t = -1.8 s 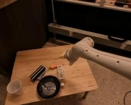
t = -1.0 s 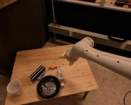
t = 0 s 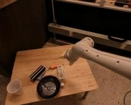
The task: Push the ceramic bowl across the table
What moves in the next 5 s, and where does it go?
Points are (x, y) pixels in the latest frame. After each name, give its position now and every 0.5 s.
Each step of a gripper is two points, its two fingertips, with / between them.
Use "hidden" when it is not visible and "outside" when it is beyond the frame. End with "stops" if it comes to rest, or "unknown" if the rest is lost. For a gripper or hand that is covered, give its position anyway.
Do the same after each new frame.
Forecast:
black ceramic bowl: (49, 87) (49, 87) (49, 87) (49, 87) (49, 87) (49, 87) (49, 87) (51, 86) (52, 82) (54, 77) (56, 72)
white tube: (61, 75) (61, 75) (61, 75) (61, 75) (61, 75) (61, 75) (62, 75) (63, 74) (65, 74) (67, 72) (69, 71)
orange toy carrot: (54, 67) (54, 67) (54, 67) (54, 67) (54, 67) (54, 67) (54, 67) (54, 67) (54, 66) (54, 65) (54, 63)
robot's right gripper: (69, 64)/(59, 57) (67, 65)/(57, 59) (55, 77)/(50, 74) (46, 90)/(45, 89) (48, 87)/(48, 87) (49, 80)/(48, 80) (53, 81)/(52, 80) (53, 77)/(52, 77) (52, 74)/(52, 74) (56, 71)/(55, 70) (58, 65)/(57, 65)

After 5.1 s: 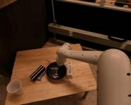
black ceramic bowl: (56, 71) (59, 67) (60, 64) (61, 62) (62, 61) (62, 61) (62, 61) (62, 61) (62, 61) (62, 61) (62, 60)
orange toy carrot: (54, 63) (56, 59) (57, 56) (58, 56) (58, 56) (58, 56) (58, 56) (58, 56) (58, 56) (58, 55) (58, 54)
robot's right gripper: (58, 64)/(58, 64) (60, 62)/(59, 62) (64, 56)/(64, 55) (64, 57)/(63, 57) (61, 59)/(61, 59) (55, 66)/(55, 65) (51, 79)/(50, 78) (51, 80)/(51, 80) (57, 74)/(56, 74) (60, 72)/(60, 72) (61, 70)/(60, 69)

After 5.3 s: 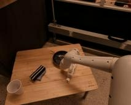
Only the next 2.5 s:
black ceramic bowl: (62, 59) (62, 57) (62, 57) (62, 56) (62, 55) (62, 54)
orange toy carrot: (58, 52) (58, 50) (58, 48) (58, 48) (58, 48) (59, 47)
robot's right gripper: (61, 68)/(60, 68) (61, 66)/(60, 65) (62, 65)/(62, 65) (63, 65)/(62, 64) (62, 64)/(62, 63) (61, 61)/(60, 60)

